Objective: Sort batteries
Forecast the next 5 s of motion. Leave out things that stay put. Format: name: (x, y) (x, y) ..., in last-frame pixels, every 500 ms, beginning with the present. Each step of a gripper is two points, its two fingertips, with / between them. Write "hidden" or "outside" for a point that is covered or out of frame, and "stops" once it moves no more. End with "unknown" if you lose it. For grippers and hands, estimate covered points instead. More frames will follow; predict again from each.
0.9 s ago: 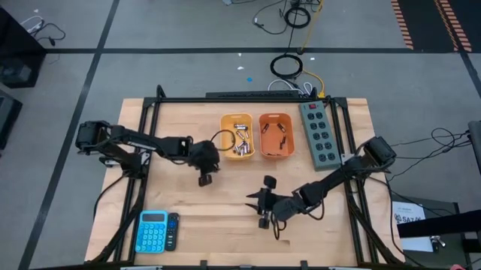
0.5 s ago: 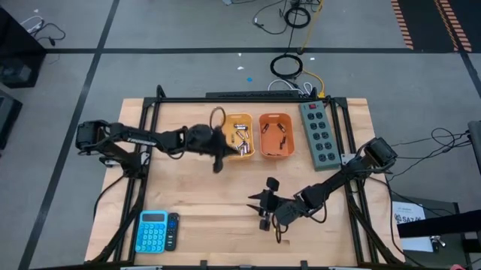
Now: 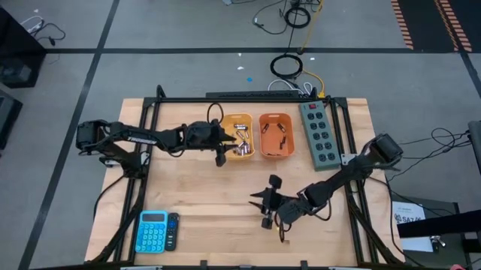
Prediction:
robot's left gripper: (236, 139)/(238, 145) (226, 151)/(226, 158) (204, 151)/(205, 158) (196, 153)/(196, 155) (191, 152)/(191, 152) (189, 158)/(189, 158) stops
robot's right gripper: (249, 201)/(250, 196) (266, 162)/(266, 161) (297, 140)/(297, 140) (309, 134)/(309, 134) (312, 135)/(312, 135) (310, 138)/(310, 138) (305, 141)/(305, 141) stops

